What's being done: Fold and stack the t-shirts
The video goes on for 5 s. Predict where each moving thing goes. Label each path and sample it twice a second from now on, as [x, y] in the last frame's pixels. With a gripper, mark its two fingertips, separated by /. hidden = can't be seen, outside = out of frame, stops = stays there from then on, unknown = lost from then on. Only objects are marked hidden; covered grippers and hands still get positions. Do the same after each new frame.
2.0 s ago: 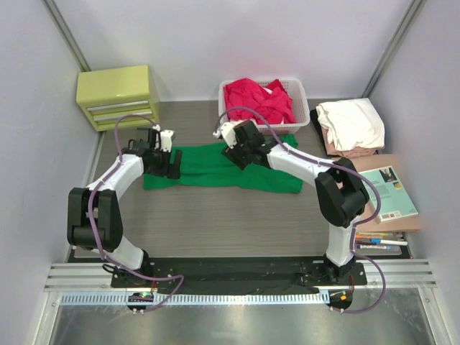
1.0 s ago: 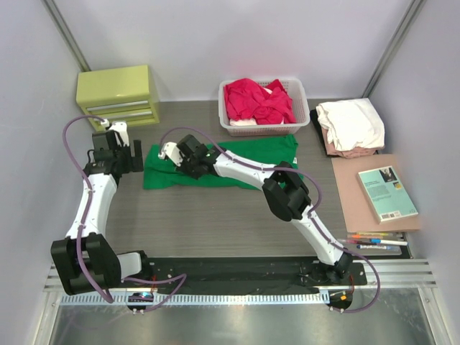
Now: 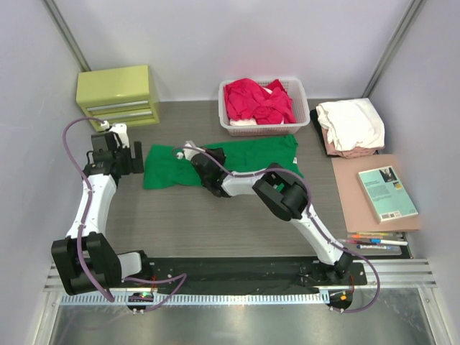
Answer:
robot's left gripper: [116, 166]/[140, 165] [125, 166]/[148, 165] [143, 170]/[156, 171] [156, 171]/[156, 171] [152, 164]/[152, 164] [140, 157]/[140, 157] [152, 153]/[152, 153] [169, 162]/[169, 162] [156, 164]/[156, 164] [152, 161]/[152, 161] [149, 156]/[149, 156]
robot's right gripper: [220, 148]/[220, 148] [251, 112]/[251, 112] [290, 185]/[290, 185] [296, 179]/[296, 179] [298, 179]/[298, 179] [299, 179]/[299, 179] [299, 182]/[299, 182] [298, 183]/[298, 183] [298, 183]/[298, 183] [298, 184]/[298, 184] [299, 187]/[299, 187]

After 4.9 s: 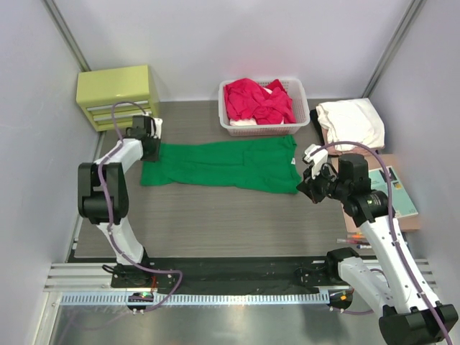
green t-shirt: [227, 165] [227, 165] [227, 165] [227, 165] [227, 165] [227, 165] [228, 169] [230, 172] [230, 173] stops
robot's left gripper: [153, 160]/[153, 160] [145, 162]/[145, 162] [136, 161]/[144, 162] [134, 152]/[134, 152] [159, 160]/[159, 160] [164, 165]/[164, 165] [166, 172]/[166, 172] [150, 164]/[160, 165] [125, 151]/[150, 153] [158, 163]/[180, 168] [167, 170]/[187, 172]
robot's right gripper: [298, 186]/[298, 186] [302, 188]/[302, 188] [302, 189]/[309, 184] [294, 169]/[294, 169] [263, 164]/[263, 164] [263, 166]/[263, 166] [270, 180]/[270, 180] [270, 167]/[272, 165] [256, 179]/[270, 166] [262, 177]/[280, 163] [263, 179]/[281, 167]

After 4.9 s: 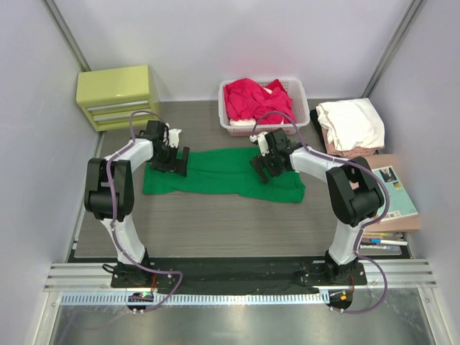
green t-shirt: [230, 173] [236, 181] [241, 188] [245, 193] stops
white basket with red and white clothes: [263, 107] [263, 107] [263, 107] [263, 107] [263, 107] [263, 107] [263, 107] [263, 107] [257, 113] [238, 125] [225, 130]
robot's left gripper: [166, 171]/[186, 174] [168, 172]/[188, 175] [178, 185]/[197, 193] [179, 191]/[198, 201] [168, 174]/[189, 186] [171, 112]/[195, 124] [218, 110]/[218, 110] [237, 118]/[237, 118] [229, 126]/[229, 126] [207, 143]/[207, 143] [182, 140]/[182, 140]
robot's right gripper: [264, 179]/[281, 167] [264, 180]/[283, 169] [278, 195]/[297, 185] [285, 202]/[304, 191] [287, 193]/[307, 182] [298, 176]/[322, 164] [305, 179]/[329, 169] [305, 186]/[328, 176] stops

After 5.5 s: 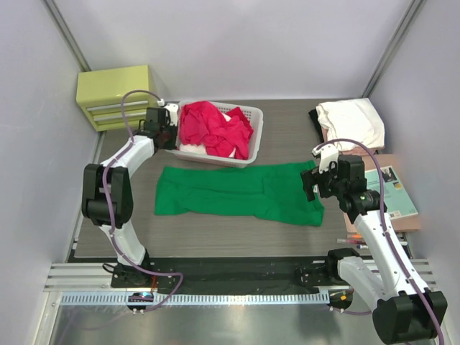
white basket with red and white clothes: [214, 134] [213, 134] [188, 137] [148, 143] [123, 150] [117, 153] stops
robot's left gripper: [174, 144]/[174, 144] [186, 128]/[187, 128] [167, 143]/[167, 143] [120, 154]/[121, 154] [91, 167]/[92, 167] [88, 161]/[99, 158] [88, 141]/[109, 140] [171, 174]/[171, 174] [179, 181]/[192, 189] [180, 182]/[198, 196] [179, 184]/[197, 199]
robot's right gripper: [304, 187]/[328, 177] [304, 188]/[327, 178] [304, 188]/[328, 177] [304, 188]/[327, 177] [303, 188]/[327, 177] [303, 188]/[326, 177] [302, 188]/[326, 177] [310, 179]/[310, 179] [300, 191]/[316, 181] [296, 197]/[314, 184] [273, 197]/[287, 182]

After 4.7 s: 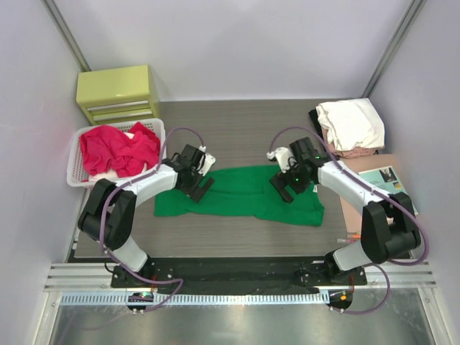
green t-shirt: [245, 193] [245, 193] [248, 191] [245, 178] [237, 175] [232, 174] [231, 175] [230, 175] [232, 176] [235, 179] [238, 181]
robot's left gripper: [179, 183]/[197, 198] [180, 185]/[197, 199] [183, 185]/[199, 201] [197, 198]/[209, 217] [230, 206]/[237, 229] [238, 210]/[243, 234] [209, 176]/[222, 197] [205, 194]/[217, 213] [206, 198]/[218, 216] [225, 207]/[233, 229] [247, 214]/[252, 238]
robot's right gripper: [284, 199]/[300, 184] [273, 197]/[287, 182] [276, 189]/[292, 176] [268, 159]/[284, 148] [254, 144]/[269, 132] [245, 147]/[259, 133] [245, 147]/[259, 134] [244, 148]/[258, 135] [244, 149]/[258, 136] [242, 147]/[256, 135] [233, 154]/[245, 139]

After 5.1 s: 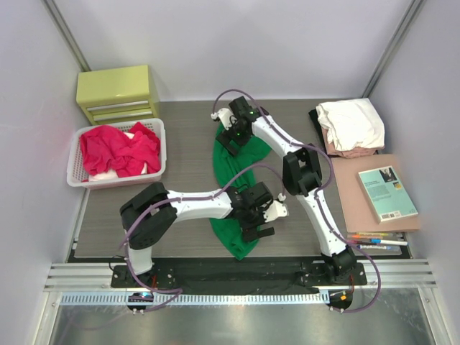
green t-shirt: [239, 181] [237, 181] [243, 175] [247, 175] stops
robot's left gripper: [250, 216]/[255, 240] [252, 218]/[256, 242] [252, 213]/[258, 237] [252, 213]/[258, 237] [252, 213]/[258, 236] [252, 213]/[258, 236] [248, 198]/[254, 222] [200, 128]/[219, 151] [167, 126]/[167, 126] [125, 130]/[125, 130] [123, 135]/[124, 135]
robot's right gripper: [230, 156]/[242, 141] [229, 155]/[242, 139] [247, 130]/[258, 115] [254, 124]/[264, 111] [254, 124]/[266, 112] [249, 81]/[268, 72] [265, 62]/[291, 57] [278, 92]/[301, 84] [307, 115]/[307, 115] [287, 161]/[287, 161] [272, 131]/[272, 131]

